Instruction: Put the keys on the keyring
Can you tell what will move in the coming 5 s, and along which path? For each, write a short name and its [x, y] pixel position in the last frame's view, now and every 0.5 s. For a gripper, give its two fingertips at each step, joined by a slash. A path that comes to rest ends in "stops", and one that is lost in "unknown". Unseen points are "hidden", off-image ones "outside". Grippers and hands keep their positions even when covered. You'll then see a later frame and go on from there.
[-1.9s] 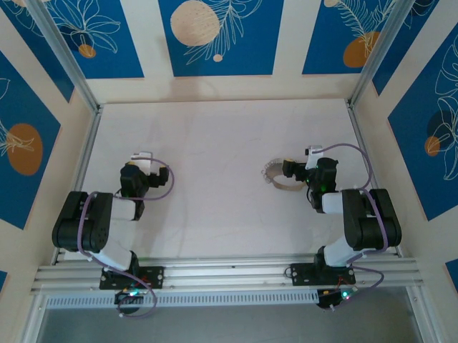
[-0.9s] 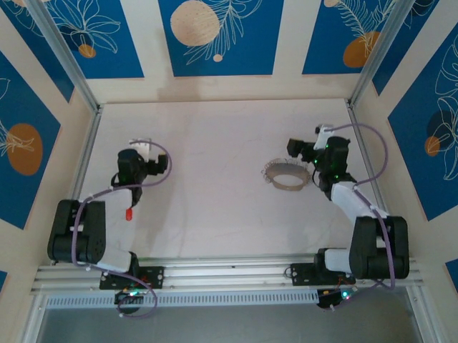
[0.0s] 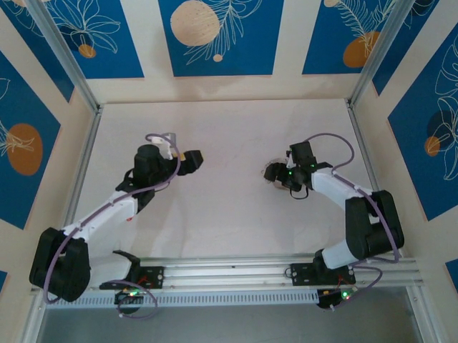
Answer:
metal ring plate with keyrings: [287, 174] [286, 175] [273, 177] [252, 180] [242, 180] stops
robot's left gripper: [184, 155]/[201, 153] [197, 163]/[213, 162] [196, 155]/[211, 153] [193, 154]/[209, 152] [202, 160]/[219, 159] [213, 161]/[229, 161] stops
robot's right gripper: [268, 175]/[284, 182] [266, 176]/[280, 181] [248, 176]/[263, 179] [217, 181]/[231, 180] [248, 192]/[264, 194] [251, 195]/[266, 199] [251, 185]/[263, 188] [253, 187]/[264, 190] [254, 190]/[261, 191] [255, 190]/[261, 192] [257, 187]/[261, 188]

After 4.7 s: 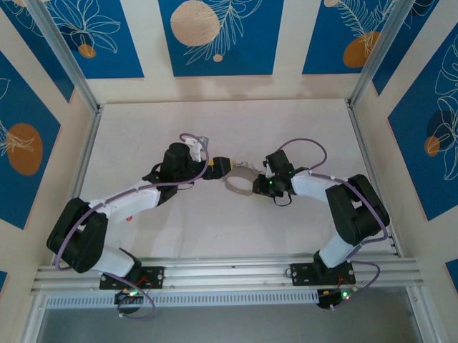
robot's left gripper: [214, 163]/[231, 163] [215, 162]/[232, 162] [215, 162]/[232, 162] [216, 161]/[233, 161] [216, 160]/[233, 160] [216, 159]/[233, 160] [217, 160]/[234, 160] [217, 160]/[234, 160] [217, 160]/[234, 160] [217, 160]/[234, 161] [224, 167]/[241, 169]
robot's right gripper: [255, 189]/[260, 190] [259, 187]/[260, 187] [257, 187]/[262, 188] [255, 185]/[266, 188] [253, 190]/[260, 193] [251, 187]/[257, 189] [252, 187]/[258, 189] [247, 183]/[253, 185] [249, 184]/[255, 185] [254, 184]/[261, 185] [256, 186]/[263, 186]

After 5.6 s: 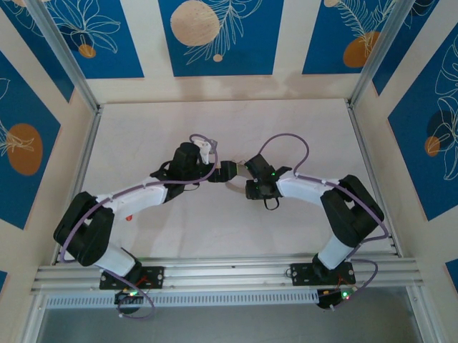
metal ring plate with keyrings: [243, 177] [243, 177] [243, 177] [243, 177] [245, 176] [245, 176] [246, 175] [246, 171] [238, 155] [230, 156] [225, 161]
robot's left gripper: [218, 167]/[237, 168] [218, 167]/[237, 168] [218, 167]/[237, 168] [218, 167]/[237, 168] [218, 167]/[237, 168] [218, 167]/[237, 168] [219, 166]/[237, 167] [216, 164]/[235, 164] [209, 132]/[229, 135] [212, 129]/[222, 132] [227, 131]/[231, 133]
robot's right gripper: [251, 192]/[259, 191] [249, 190]/[258, 189] [252, 186]/[260, 186] [252, 186]/[260, 185] [255, 185]/[260, 185] [257, 184]/[261, 184] [260, 185]/[262, 184] [263, 177]/[263, 176] [254, 140]/[254, 140] [245, 135]/[245, 135] [240, 141]/[240, 141]

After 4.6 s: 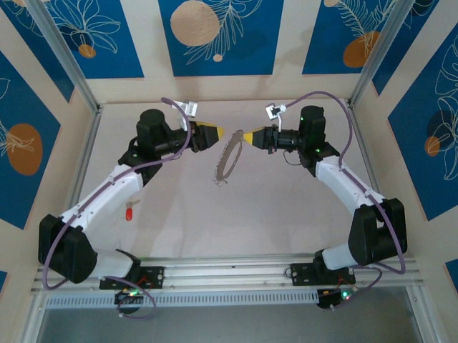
metal ring plate with keyrings: [229, 157] [225, 161] [226, 162] [230, 162] [231, 162] [233, 164] [234, 165] [235, 162] [239, 161] stops
robot's left gripper: [216, 127]/[222, 130] [228, 131]/[232, 134] [236, 141]/[239, 143] [240, 140]/[240, 141] [240, 139]/[241, 140] [242, 141]/[243, 143] [243, 141]/[243, 141] [242, 137]/[242, 137] [241, 137]/[241, 137] [240, 136]/[240, 136] [233, 131]/[236, 136]

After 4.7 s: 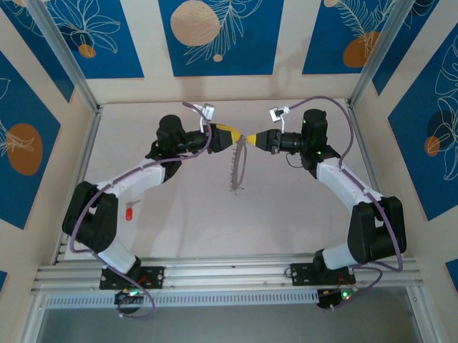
metal ring plate with keyrings: [239, 164] [238, 164] [237, 165] [237, 165] [237, 163] [237, 165] [237, 167] [239, 169] [244, 171] [249, 170] [253, 166]
robot's left gripper: [235, 130]/[239, 134] [235, 131]/[236, 136] [238, 133]/[238, 136] [241, 137]/[241, 139] [239, 132]/[240, 137] [240, 130]/[241, 135] [242, 135]/[242, 138] [243, 137]/[243, 139] [245, 139]/[244, 141] [245, 141]/[245, 141] [248, 139]/[248, 139]
robot's right gripper: [248, 138]/[248, 138] [249, 137]/[250, 137] [244, 138]/[244, 137] [244, 138]/[244, 138] [245, 138]/[245, 138] [245, 139]/[245, 139] [245, 139]/[245, 139] [245, 139]/[245, 139] [246, 140]/[246, 140] [246, 139]/[246, 139] [258, 135]/[261, 133]

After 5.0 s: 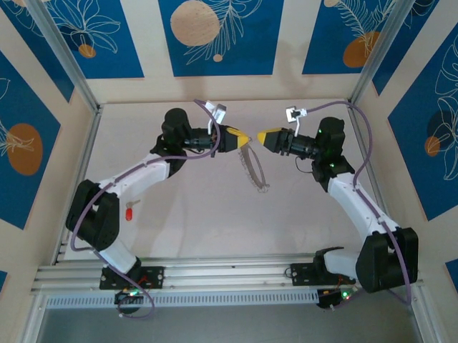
metal ring plate with keyrings: [253, 166] [251, 164] [248, 162] [246, 162] [246, 162] [246, 162] [246, 162] [245, 162] [245, 162] [245, 162] [241, 159]
robot's left gripper: [248, 139]/[248, 139] [247, 137]/[247, 137] [247, 137]/[247, 137] [247, 136]/[247, 136] [247, 136]/[247, 136] [247, 136]/[247, 136] [247, 136]/[247, 136] [247, 136]/[247, 136] [247, 136]/[247, 136] [247, 135]/[247, 135] [246, 129]/[246, 136]
robot's right gripper: [257, 135]/[260, 133] [259, 136]/[261, 134] [249, 137]/[251, 135] [250, 138]/[252, 135] [250, 138]/[252, 136] [247, 141]/[248, 139] [255, 137]/[257, 134] [250, 140]/[252, 137] [247, 140]/[249, 138] [247, 137]/[248, 136] [248, 136]/[248, 136]

